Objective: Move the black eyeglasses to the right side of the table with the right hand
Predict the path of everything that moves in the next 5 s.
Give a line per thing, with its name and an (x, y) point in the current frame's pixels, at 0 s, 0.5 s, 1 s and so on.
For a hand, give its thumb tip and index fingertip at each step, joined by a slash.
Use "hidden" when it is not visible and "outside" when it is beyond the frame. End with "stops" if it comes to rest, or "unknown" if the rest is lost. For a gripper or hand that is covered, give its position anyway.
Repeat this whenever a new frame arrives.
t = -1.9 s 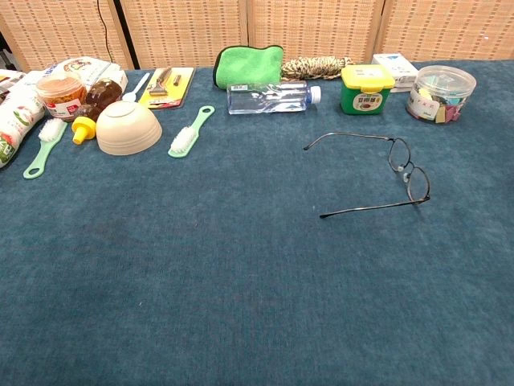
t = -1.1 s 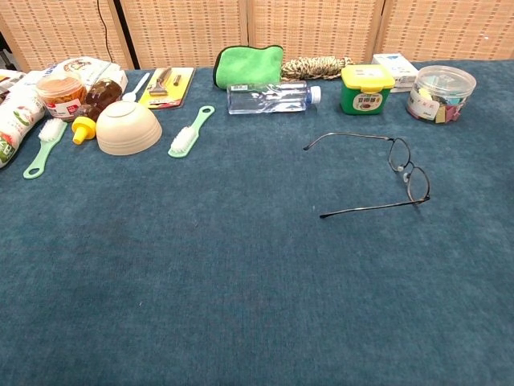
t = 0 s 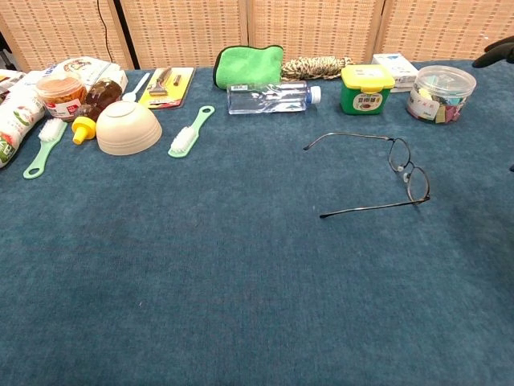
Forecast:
black eyeglasses: (377, 174) (377, 174) (377, 174) (377, 174) (377, 174) (377, 174) (387, 182) (414, 192) (446, 199) stops
right robot hand: (510, 169)/(473, 65) (447, 191)/(405, 88) (408, 212)/(368, 118) (399, 196)/(365, 106) (389, 184)/(357, 100) (386, 197)/(354, 120) (412, 199)/(378, 124) (447, 197)/(411, 123) (473, 187)/(434, 114) (491, 185)/(446, 113) (512, 201)/(467, 139)

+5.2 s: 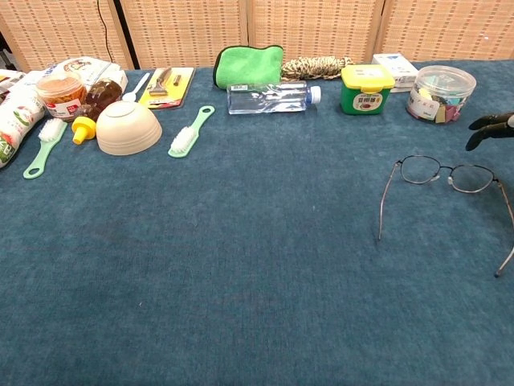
black eyeglasses: (447, 199) (447, 199) (440, 198) (433, 204) (435, 213) (426, 194) (409, 170) (406, 166) (412, 174) stops
right robot hand: (512, 211)/(467, 150) (512, 214)/(456, 155) (502, 214)/(446, 165) (481, 212)/(451, 177) (463, 202)/(460, 175) (467, 190)/(461, 163) (479, 182)/(465, 153) (489, 172)/(469, 138) (496, 158)/(466, 115) (479, 144)/(441, 93) (424, 154)/(378, 102)

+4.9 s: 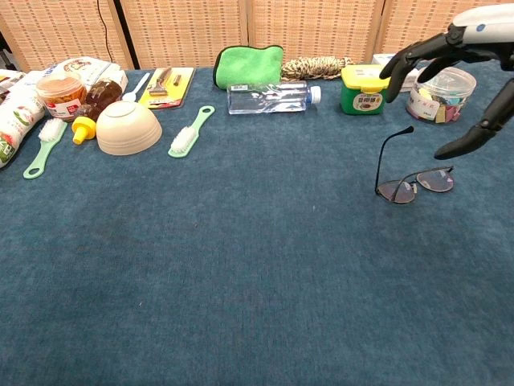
black eyeglasses: (410, 173) (410, 173) (411, 174) (415, 182) (417, 185) (417, 185) (417, 185) (427, 188) (441, 194) (455, 201) (461, 206)
right robot hand: (435, 156)/(389, 101) (385, 149)/(343, 107) (376, 157)/(334, 129) (411, 188)/(359, 158) (451, 201)/(387, 169) (430, 146)/(374, 117) (397, 177)/(333, 146) (439, 198)/(372, 165) (491, 209)/(423, 172) (512, 218)/(453, 180) (512, 218)/(451, 170)

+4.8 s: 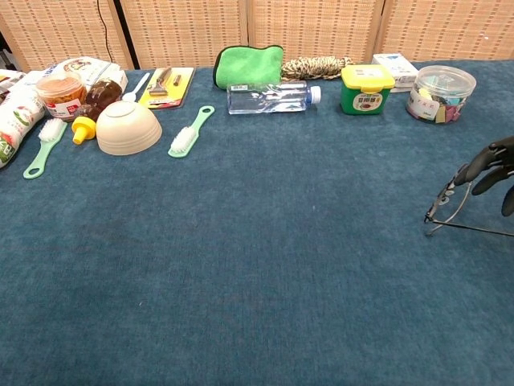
black eyeglasses: (461, 206) (461, 206) (461, 206) (462, 206) (462, 206) (466, 210) (471, 211) (462, 201) (462, 207) (463, 216) (463, 216)
right robot hand: (512, 223)/(455, 184) (511, 212)/(444, 150) (480, 223)/(418, 157) (479, 234)/(424, 170) (489, 242)/(438, 182) (490, 242)/(451, 195) (481, 232)/(470, 200) (472, 220)/(485, 189) (480, 207)/(479, 172) (491, 197)/(471, 158) outside

